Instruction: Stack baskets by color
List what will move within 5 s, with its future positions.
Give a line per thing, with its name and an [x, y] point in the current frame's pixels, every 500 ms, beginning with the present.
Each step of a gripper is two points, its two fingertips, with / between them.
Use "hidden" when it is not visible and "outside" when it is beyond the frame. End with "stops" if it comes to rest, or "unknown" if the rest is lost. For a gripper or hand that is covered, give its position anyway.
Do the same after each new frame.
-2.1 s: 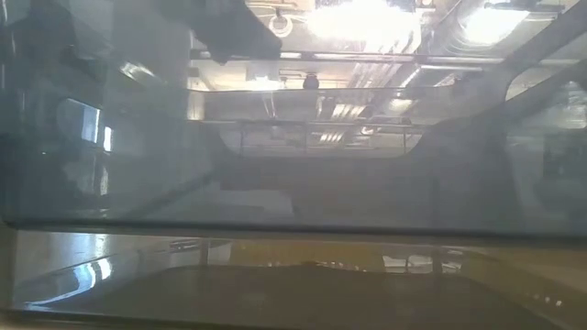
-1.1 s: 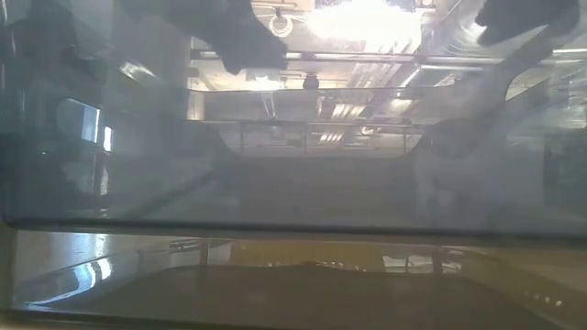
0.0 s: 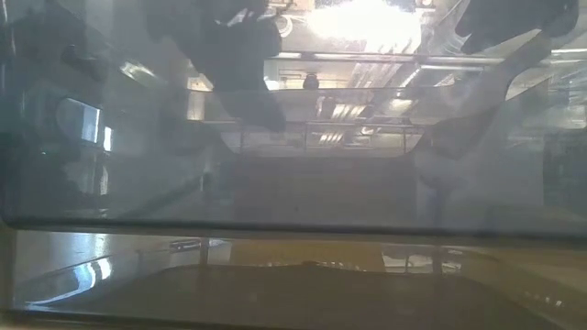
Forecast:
yellow plastic basket: [307, 225] [307, 225] [306, 224] [304, 223] [302, 222] [308, 206] [314, 167] [315, 140] [323, 129] [331, 120] [338, 117]
robot's left gripper: [282, 113]/[283, 105] [278, 146]/[277, 139] [272, 162]/[271, 157] [262, 178]/[260, 174] [262, 176]/[262, 175] [270, 165]/[270, 165] [276, 128]/[276, 128] [274, 112]/[274, 112] [281, 103]/[281, 103] [292, 86]/[292, 86] [292, 85]/[294, 85]
robot's right gripper: [457, 36]/[463, 51] [457, 36]/[463, 51] [457, 36]/[463, 50] [456, 34]/[462, 49] [454, 31]/[459, 47] [416, 35]/[424, 51] [379, 51]/[388, 63] [356, 67]/[367, 76] [351, 82]/[361, 89] [350, 99]/[360, 104] [366, 109]/[366, 109]

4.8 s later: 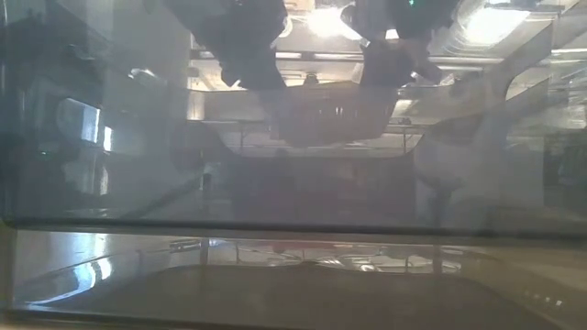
yellow plastic basket: [335, 115] [342, 119] [371, 123] [411, 110] [453, 101] [473, 97] [489, 98] [499, 107] [508, 118] [513, 138] [519, 160]
robot's left gripper: [291, 86]/[292, 86] [291, 86]/[295, 85] [298, 81]/[301, 76] [296, 82]/[299, 78] [296, 82]/[299, 78] [296, 82]/[299, 78] [290, 89]/[292, 85] stops
robot's right gripper: [358, 103]/[358, 104] [370, 111]/[370, 111] [391, 119]/[391, 119] [424, 95]/[424, 95] [473, 82]/[473, 82] [502, 92]/[502, 92] [528, 119]/[528, 119] [562, 131]/[562, 131] [585, 149]/[585, 149] outside [569, 146]/[578, 150]

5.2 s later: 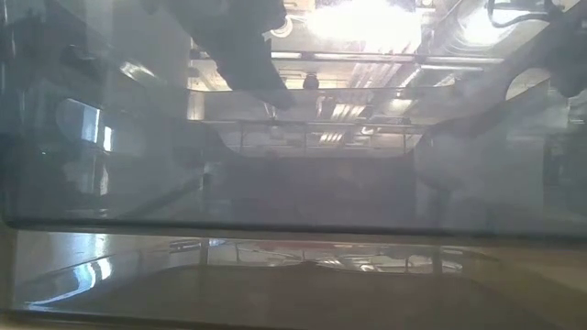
yellow plastic basket: [521, 170] [523, 188] stops
red plastic basket: [303, 215] [303, 215] [303, 215] [303, 215] [303, 215] [303, 215] [303, 215] [303, 215] [302, 210] [302, 185] [300, 157]
robot's left gripper: [288, 90]/[291, 86] [286, 95]/[289, 94] [285, 98]/[287, 100] [281, 90]/[282, 90] [268, 117]/[266, 117] [265, 150]/[262, 151] [264, 172]/[260, 174] [265, 176]/[262, 179] [264, 177]/[264, 177] [261, 168]/[261, 168] [269, 120]/[269, 120]
robot's right gripper: [568, 144]/[582, 151] [551, 105]/[561, 111] [521, 90]/[528, 97] [520, 90]/[527, 97] [519, 88]/[526, 95] [519, 92]/[527, 99] [519, 92]/[527, 99] [519, 92]/[527, 99] [519, 92]/[527, 99] [500, 72]/[506, 82] [474, 12]/[476, 26]

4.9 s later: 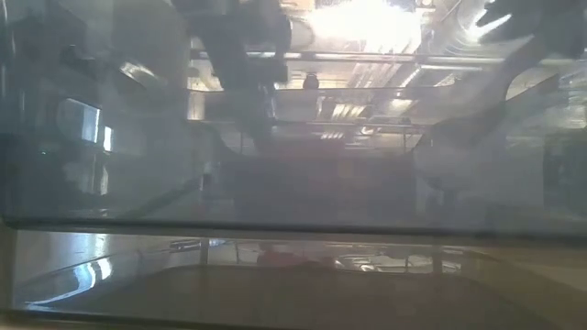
red plastic basket: [301, 165] [294, 124] [272, 113] [268, 115] [282, 111] [286, 106] [293, 102] [303, 82] [310, 68] [312, 67] [326, 63]
robot's left gripper: [268, 131]/[268, 131] [261, 85]/[261, 85] [215, 73]/[214, 73] [202, 79]/[202, 79] [235, 71]/[235, 71] [238, 72]/[238, 72] [241, 69]/[241, 69] [251, 56]/[251, 56] [255, 41]/[255, 41] [261, 41]/[257, 44] [263, 31]/[254, 37]
robot's right gripper: [478, 28]/[481, 40] outside outside outside/[376, 3] [361, 6]/[366, 20] [334, 33]/[340, 44] [325, 63]/[332, 71] [327, 65]/[334, 73] [334, 76]/[338, 81] [337, 78]/[337, 79] [352, 79]/[352, 79]

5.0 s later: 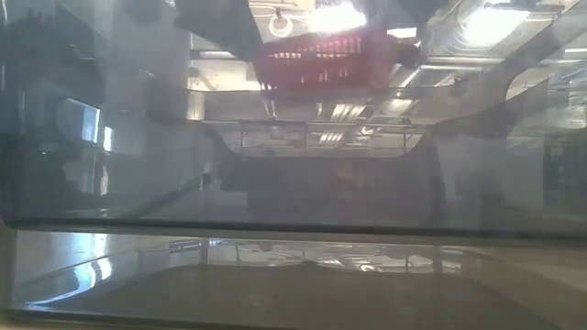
red plastic basket: [326, 63] [378, 83] [463, 37] [550, 41] hidden hidden hidden hidden hidden hidden hidden
robot's left gripper: [263, 31]/[254, 37] [266, 9]/[259, 15] [268, 8]/[261, 12] [271, 5]/[265, 9] [273, 3]/[271, 3] [277, 2]/[276, 0] stops
robot's right gripper: [352, 79]/[352, 79] [399, 90]/[399, 90] [467, 48]/[467, 48] outside outside outside outside outside outside outside [554, 146]/[552, 152]

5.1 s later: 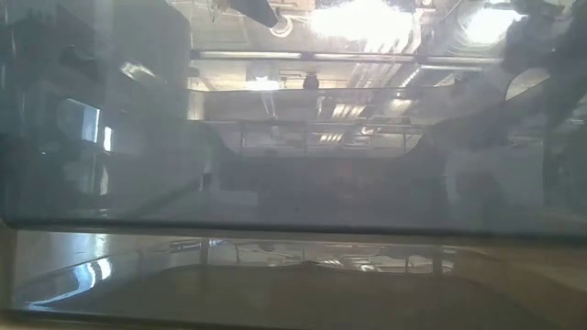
robot's left gripper: [277, 1]/[276, 0] [277, 2]/[275, 1] [276, 2]/[274, 1] [265, 14]/[261, 14] [246, 22]/[242, 23] [234, 42]/[233, 41] [212, 81]/[209, 82] [218, 91]/[215, 93] [216, 102]/[213, 103] stops
robot's right gripper: [544, 145]/[543, 152] [502, 165]/[501, 170] [464, 188]/[467, 192] [453, 189]/[458, 192] [444, 151]/[449, 155] [424, 108]/[429, 109] [428, 127]/[432, 127] [432, 141]/[434, 141] [439, 172]/[437, 169] [444, 191]/[442, 188] [443, 202]/[442, 201]

